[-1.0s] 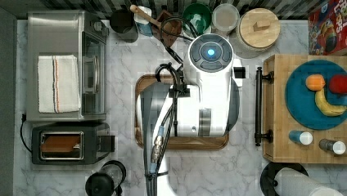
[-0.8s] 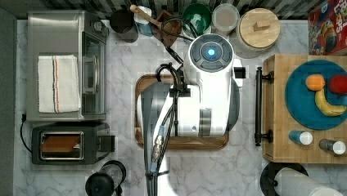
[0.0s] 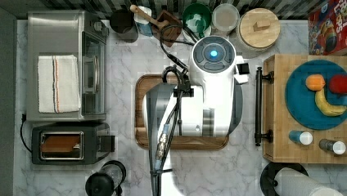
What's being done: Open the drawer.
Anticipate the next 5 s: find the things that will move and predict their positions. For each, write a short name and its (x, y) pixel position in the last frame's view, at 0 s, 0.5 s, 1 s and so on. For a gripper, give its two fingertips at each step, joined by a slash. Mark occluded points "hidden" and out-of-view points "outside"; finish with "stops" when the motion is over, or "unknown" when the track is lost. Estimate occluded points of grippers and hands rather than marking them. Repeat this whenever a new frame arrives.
wooden drawer with black handle: (297, 107) (297, 107) (297, 107) (297, 107) (297, 107) (297, 107) (297, 107) (296, 107) (295, 107) (294, 107) (286, 107)
gripper: (216, 98)/(193, 83) (241, 91)/(214, 84) (259, 85)/(231, 83) (256, 86)/(230, 87) (261, 91)/(236, 94) (273, 98)/(248, 98) (272, 97)/(247, 97) (265, 101)/(242, 102) (262, 111)/(240, 109) (260, 104)/(238, 101) (252, 102)/(230, 99)

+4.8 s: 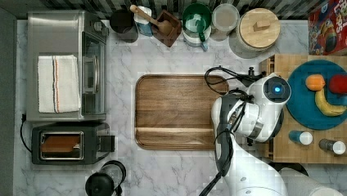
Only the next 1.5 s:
wooden drawer with black handle: (291, 107) (279, 107) (260, 107) (252, 107)
gripper: (256, 102)/(234, 100) (242, 101)/(220, 98) (219, 99)/(197, 95) (210, 98)/(188, 95)

